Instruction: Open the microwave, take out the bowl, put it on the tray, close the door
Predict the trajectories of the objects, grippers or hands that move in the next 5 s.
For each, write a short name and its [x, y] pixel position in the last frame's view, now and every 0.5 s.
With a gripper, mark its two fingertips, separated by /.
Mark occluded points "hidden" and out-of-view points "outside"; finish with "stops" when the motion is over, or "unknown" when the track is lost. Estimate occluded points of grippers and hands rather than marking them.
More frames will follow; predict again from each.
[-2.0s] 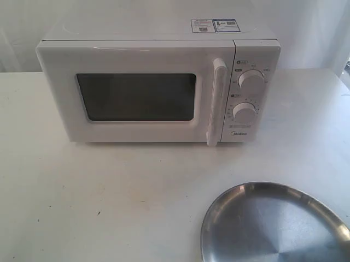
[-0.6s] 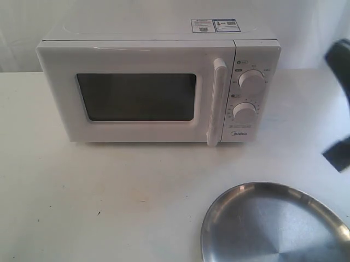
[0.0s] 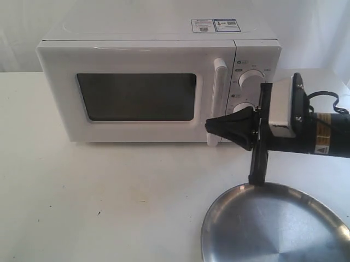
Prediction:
robot's right gripper: [211, 123]/[211, 123] [241, 115]/[241, 115] [223, 106]/[227, 99] [202, 122]/[213, 102] [198, 121]/[209, 103] [197, 124]/[207, 105] [199, 124]/[209, 105] [211, 115]/[217, 104] [244, 108]/[244, 108] [219, 107]/[227, 94] [196, 125]/[207, 107]

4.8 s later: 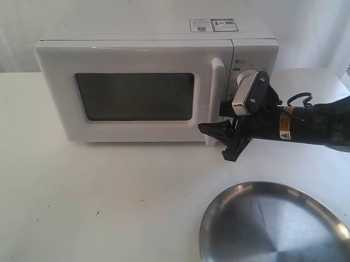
white microwave door: [137, 93] [136, 92] [135, 97] [135, 103] [136, 102] [134, 104] [130, 111] [124, 117] [105, 132] [52, 165] [26, 161]
robot's right gripper: [200, 125]/[211, 106] [193, 125]/[203, 107] [192, 127]/[201, 109] [186, 141]/[188, 132] [195, 142]/[200, 124] [195, 131]/[205, 119] [188, 158]/[198, 147] [227, 169]/[232, 163] [189, 124]/[189, 124] [194, 90]/[206, 81] [130, 109]/[146, 84]

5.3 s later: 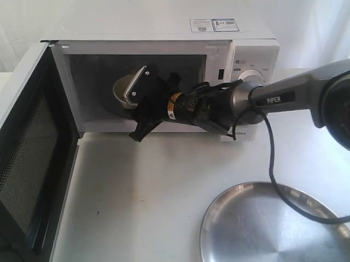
white microwave door: [26, 161] [26, 161] [26, 161] [26, 161] [26, 161] [26, 161] [73, 133] [119, 104] [138, 93] stops
cream bowl: [140, 94] [137, 86] [196, 148] [295, 196] [298, 200] [298, 200] [298, 200] [298, 200] hidden hidden [298, 200]
robot's right gripper: [132, 109]/[144, 91] [126, 110]/[127, 108] [180, 166]/[182, 164] [273, 209]/[277, 207] [210, 161]/[235, 146] outside [55, 35]/[55, 35] [187, 14]/[187, 14] [184, 59]/[184, 59] [255, 132]/[255, 132] [260, 137]/[260, 137]

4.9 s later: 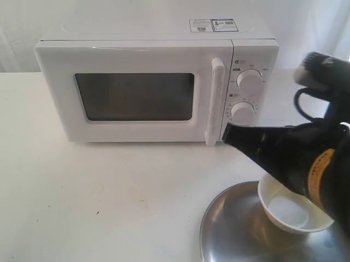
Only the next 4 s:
robot's right gripper: [277, 141]/[277, 141] [344, 101]/[344, 101] outside outside outside stops

